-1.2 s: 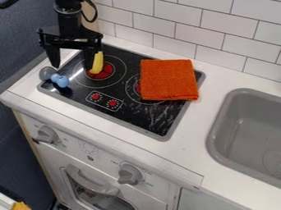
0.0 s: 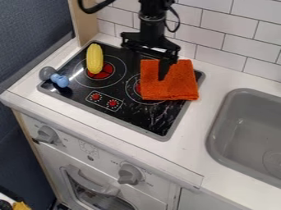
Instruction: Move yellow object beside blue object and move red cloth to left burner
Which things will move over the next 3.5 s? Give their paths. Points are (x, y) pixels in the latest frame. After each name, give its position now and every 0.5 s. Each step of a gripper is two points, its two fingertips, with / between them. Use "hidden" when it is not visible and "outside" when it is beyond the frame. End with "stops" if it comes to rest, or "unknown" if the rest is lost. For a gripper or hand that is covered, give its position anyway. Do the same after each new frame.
orange-red folded cloth: (168, 80) (168, 80) (167, 79) (149, 72) (123, 62) (107, 57) (98, 57) (97, 58)
yellow toy corn cob: (95, 58) (95, 58) (95, 58) (95, 58) (88, 59) (72, 63) (64, 66) (64, 66)
black robot gripper: (130, 69)/(161, 80) (145, 78)/(171, 86) (146, 80)/(171, 88) (128, 75)/(153, 81) (104, 67)/(129, 70) (89, 62)/(114, 64) (79, 62)/(104, 62) (74, 49)/(101, 48)

